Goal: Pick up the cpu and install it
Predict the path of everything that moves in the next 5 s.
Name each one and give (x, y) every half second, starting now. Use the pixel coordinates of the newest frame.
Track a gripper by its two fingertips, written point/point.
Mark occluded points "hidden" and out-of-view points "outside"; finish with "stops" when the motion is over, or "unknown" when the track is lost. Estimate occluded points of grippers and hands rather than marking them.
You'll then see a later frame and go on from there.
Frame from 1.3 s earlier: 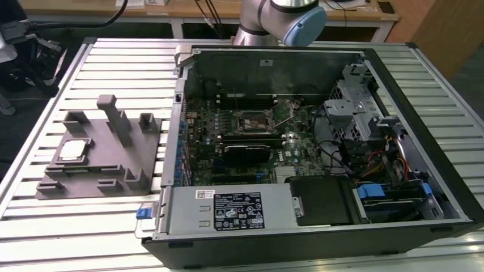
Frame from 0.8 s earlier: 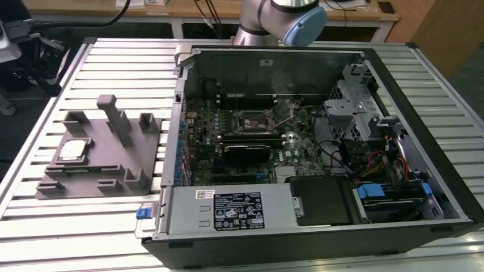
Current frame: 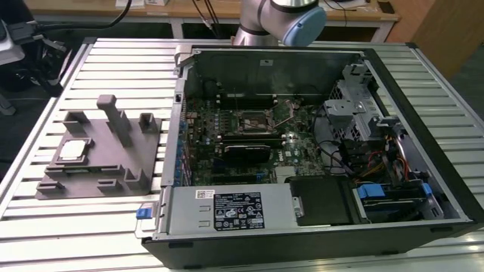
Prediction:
gripper: (68, 109)/(68, 109) (71, 109)/(71, 109) (74, 111)/(74, 111) (75, 113)/(75, 113) (76, 114)/(75, 114) (76, 114)/(75, 114) (76, 115)/(76, 115) (76, 116)/(76, 116) stops

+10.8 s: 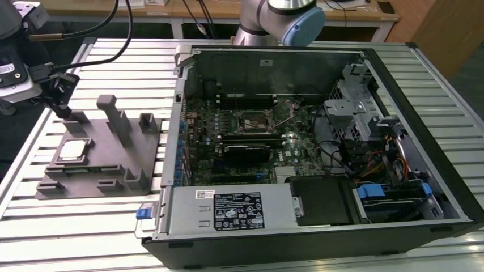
gripper: (76, 128)/(76, 128) (76, 128)/(76, 128) (76, 129)/(76, 129) (76, 130)/(76, 130) (76, 130)/(76, 130) (77, 131)/(76, 131) (77, 131)/(76, 131) (77, 132)/(76, 132) (77, 133)/(77, 133) (77, 135)/(77, 135) (77, 137)/(77, 137)

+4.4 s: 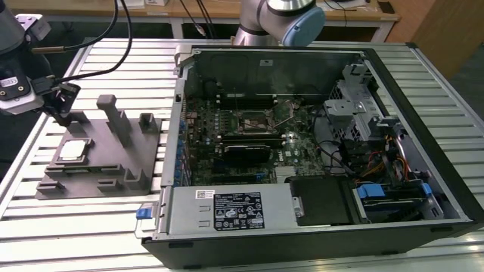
gripper: (77, 135)/(77, 135) (77, 137)/(77, 137) (78, 139)/(77, 139) (78, 141)/(77, 141) (78, 143)/(78, 143) (79, 145)/(78, 145) (79, 147)/(79, 147) (79, 149)/(79, 149) (79, 150)/(79, 150) stops

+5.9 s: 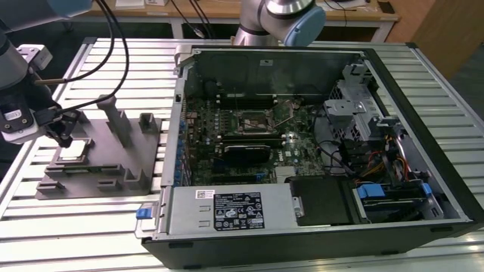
gripper: (78, 154)/(78, 154) (78, 156)/(78, 156) (79, 156)/(79, 156) (80, 157)/(80, 157) (80, 157)/(80, 157) (81, 158)/(80, 158) (81, 158)/(81, 158) (87, 158)/(75, 158) (90, 158)/(70, 158) stops

